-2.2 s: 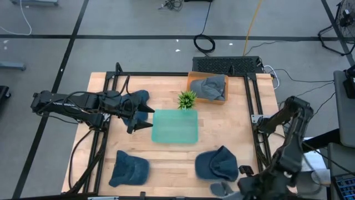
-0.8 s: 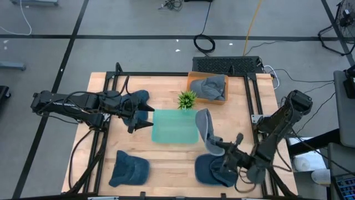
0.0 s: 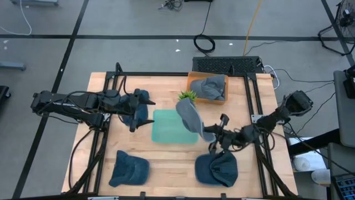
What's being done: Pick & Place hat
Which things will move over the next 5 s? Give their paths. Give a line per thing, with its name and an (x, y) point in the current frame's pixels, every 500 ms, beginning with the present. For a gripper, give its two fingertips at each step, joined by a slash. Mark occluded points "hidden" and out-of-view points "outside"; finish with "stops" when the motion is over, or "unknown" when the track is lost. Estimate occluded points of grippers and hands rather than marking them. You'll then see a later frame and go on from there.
gray baseball cap: (192, 118) (191, 109) (190, 99) (189, 91) (185, 90) (182, 89) (178, 90) (164, 94) (151, 102) (151, 112) (158, 123)
robot's left gripper: (156, 104)/(155, 121) (157, 96)/(156, 113) (160, 95)/(158, 113) (172, 89)/(171, 107) (174, 85)/(172, 103) (174, 92)/(171, 107) (172, 100)/(172, 100) (152, 99)/(151, 99) (141, 107)/(141, 108) (145, 121)/(145, 121) (154, 126)/(154, 126)
robot's right gripper: (199, 130)/(200, 129) (195, 115)/(196, 115) (190, 111)/(190, 110) (194, 102)/(194, 101) (193, 103)/(193, 103) (188, 102)/(188, 102) (180, 103)/(181, 101) (174, 110)/(176, 104) (178, 114)/(181, 104) (180, 115)/(179, 104) (174, 114)/(172, 102)

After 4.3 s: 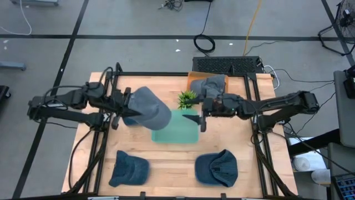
gray baseball cap: (149, 108) (155, 119) (161, 129) (164, 130) (169, 131) (173, 132) (176, 131) (179, 130) (185, 122) (197, 103) (208, 82)
robot's left gripper: (142, 114)/(142, 114) (151, 124)/(151, 124) (156, 132)/(156, 132) (159, 132)/(159, 132) (163, 135)/(163, 135) (163, 134)/(163, 134) (163, 131)/(163, 132) (164, 121)/(163, 125) (154, 104)/(151, 119) (138, 90)/(136, 108) (136, 90)/(135, 107)
robot's right gripper: (183, 115)/(183, 103) (175, 115)/(173, 103) (175, 116)/(172, 104) (172, 121)/(168, 110) (171, 122)/(167, 111) (169, 131)/(165, 121) (168, 128)/(168, 128) (177, 122)/(177, 122) (182, 119)/(182, 119) (200, 96)/(200, 96) (208, 75)/(208, 75)

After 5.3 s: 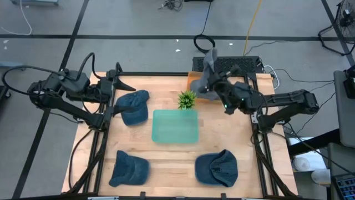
gray baseball cap: (209, 70) (211, 57) (211, 51) (207, 58) (204, 68) (201, 77) (202, 82) (202, 82) (204, 81) (207, 82) (206, 85)
robot's left gripper: (136, 90)/(135, 107) (136, 89)/(135, 107) (136, 87)/(136, 104) (136, 87)/(136, 104) (136, 87)/(136, 104) (142, 90)/(142, 107) stops
robot's right gripper: (210, 64)/(210, 64) (216, 49)/(216, 49) (214, 35)/(214, 35) (207, 50)/(207, 50) (206, 62)/(206, 62) (198, 71)/(198, 71) (200, 77)/(200, 77) (200, 78)/(203, 77) (193, 68)/(198, 65) (190, 75)/(190, 75) (198, 83)/(198, 83)

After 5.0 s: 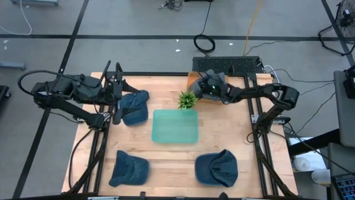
robot's right gripper: (198, 83)/(198, 83) (200, 84)/(200, 84) (205, 73)/(205, 73) (210, 75)/(211, 74) (205, 89)/(210, 78) (208, 99)/(213, 85) (209, 115)/(214, 100) (203, 159)/(206, 142) (204, 187)/(203, 170) (209, 190)/(208, 175) (210, 190)/(210, 178)

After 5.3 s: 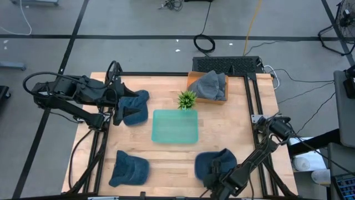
blue baseball cap: (216, 167) (212, 157) (211, 141) (216, 115) (213, 101) (199, 106) (185, 111) (175, 115) (168, 119) (156, 123) (156, 122)
robot's left gripper: (139, 96)/(140, 110) (139, 96)/(140, 110) (140, 97)/(142, 112) (139, 90)/(143, 104) (139, 84)/(146, 97) (139, 87)/(144, 101) (133, 93)/(135, 107) (136, 101)/(136, 115) (142, 109)/(138, 123) (148, 115)/(143, 129) (150, 117)/(143, 132)
robot's right gripper: (208, 183)/(208, 175) (209, 176)/(209, 176) (209, 154)/(209, 154) (210, 126)/(210, 126) (201, 100)/(201, 100) (185, 102)/(185, 102) (183, 119)/(184, 119) (196, 128)/(196, 128) (185, 132)/(185, 132) (174, 135)/(174, 135) (175, 134)/(175, 134)

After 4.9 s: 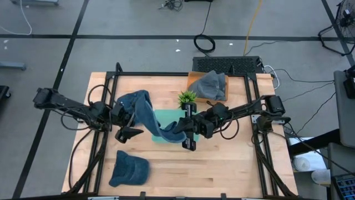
blue baseball cap: (156, 122) (155, 122) (154, 120) (152, 112) (150, 114) (142, 112) (134, 111) (139, 107) (148, 114) (167, 122) (179, 123)
robot's left gripper: (150, 117)/(143, 132) (153, 119)/(147, 130) (148, 124)/(148, 125) (131, 120)/(131, 120) (135, 114)/(135, 115) (136, 109)/(136, 109) (139, 104)/(139, 105) (145, 106)/(145, 106) (157, 111)/(157, 112) (173, 119)/(173, 120) (181, 124)/(181, 124)
robot's right gripper: (175, 133)/(175, 133) (174, 134)/(174, 134) (173, 133)/(173, 133) (168, 123)/(169, 114) (179, 122)/(180, 109) (196, 123)/(198, 111) (201, 112)/(205, 101) (199, 117)/(202, 105) (199, 117)/(202, 105) (199, 117)/(202, 105) (199, 120)/(201, 107)

